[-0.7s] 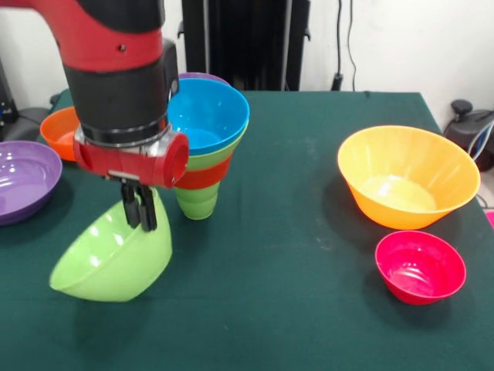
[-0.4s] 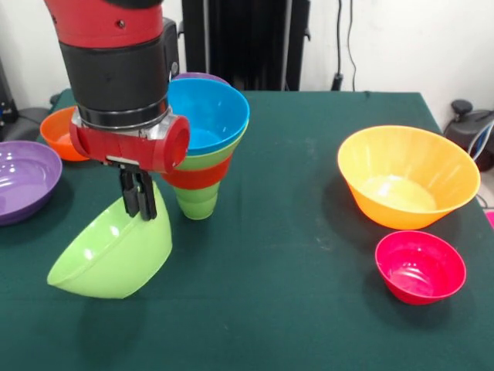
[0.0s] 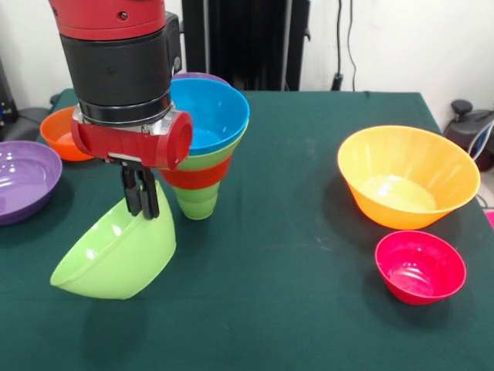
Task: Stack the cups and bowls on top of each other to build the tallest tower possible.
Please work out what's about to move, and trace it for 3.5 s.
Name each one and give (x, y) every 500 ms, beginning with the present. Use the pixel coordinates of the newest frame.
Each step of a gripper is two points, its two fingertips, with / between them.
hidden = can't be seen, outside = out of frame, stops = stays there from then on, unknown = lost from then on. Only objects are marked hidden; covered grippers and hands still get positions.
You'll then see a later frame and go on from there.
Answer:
large green bowl: (117, 246) (128, 248) (139, 254) (153, 262) (162, 258) (160, 219) (147, 172) (136, 162)
gripper: (146, 216)/(146, 216) (156, 218)/(156, 218) (168, 221)/(168, 221) (183, 226)/(183, 226) (199, 236)/(199, 236) (197, 181)/(197, 181) (184, 123)/(184, 123) (175, 95)/(175, 95)

